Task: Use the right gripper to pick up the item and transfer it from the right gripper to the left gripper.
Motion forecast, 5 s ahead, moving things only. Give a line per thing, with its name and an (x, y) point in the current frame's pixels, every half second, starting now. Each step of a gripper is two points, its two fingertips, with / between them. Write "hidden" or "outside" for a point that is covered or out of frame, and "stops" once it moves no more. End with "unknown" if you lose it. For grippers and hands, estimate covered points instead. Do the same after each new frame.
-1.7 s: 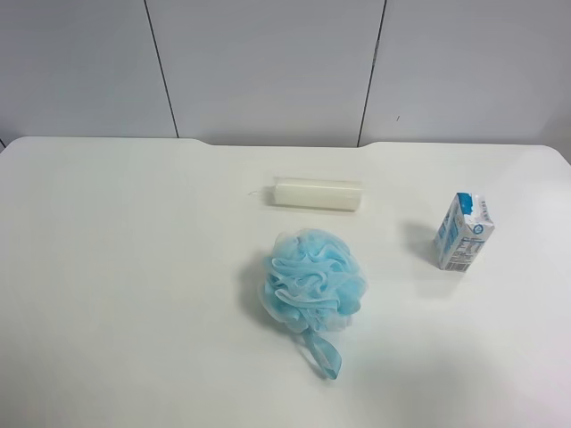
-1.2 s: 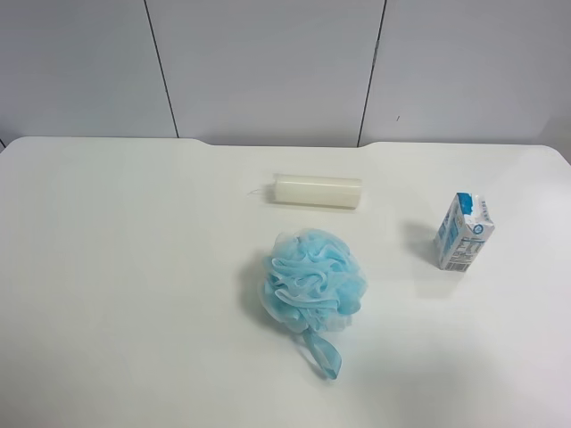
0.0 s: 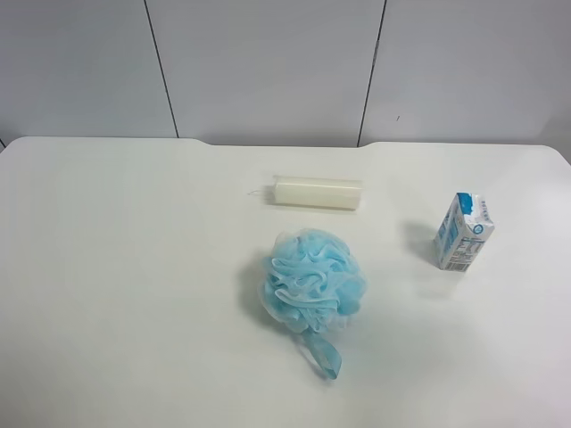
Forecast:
blue and white milk carton: (464, 232) (464, 232) (464, 232) (464, 232) (464, 232) (464, 225) (459, 196) (434, 161) (362, 166) (290, 171) (253, 187)
right gripper: outside outside (468, 194)/(554, 192) (442, 216)/(518, 217) (439, 230)/(498, 229) (452, 221)/(490, 216) (449, 191)/(488, 185) (427, 155)/(467, 148) (359, 164)/(387, 152) (290, 173)/(307, 156) (262, 194)/(275, 168)

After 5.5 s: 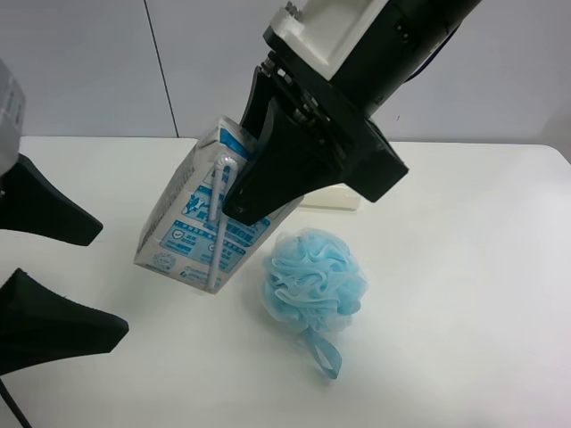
blue and white milk carton: (217, 205) (187, 193) (181, 185) (178, 180) (176, 177) (176, 177) (176, 177) (176, 177) (176, 177) (177, 175) (156, 178)
left gripper: (96, 235)/(121, 336) (130, 208)/(158, 317) (153, 207)/(178, 277) (166, 206)/(189, 252) (165, 204)/(186, 246) (165, 203)/(186, 245) (165, 203)/(186, 245) (165, 203)/(186, 245) (165, 203)/(186, 245) (166, 202)/(187, 244) (145, 201)/(168, 233)
right gripper: (235, 217)/(244, 181) (206, 204)/(217, 167) (194, 196)/(205, 159) (187, 190)/(199, 153) (183, 224)/(190, 104) (300, 182)/(293, 60) outside outside outside outside outside

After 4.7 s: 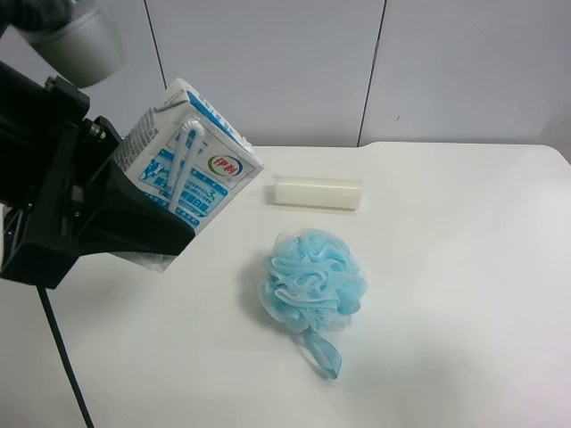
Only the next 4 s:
blue and white milk carton: (178, 174) (140, 181) (115, 191) (109, 208) (107, 221) (112, 231) stops
left gripper: (167, 201)/(187, 243) (128, 201)/(153, 226) (101, 206)/(130, 221) (92, 221)/(124, 234) (73, 224)/(117, 235) (39, 211)/(110, 218) outside outside outside

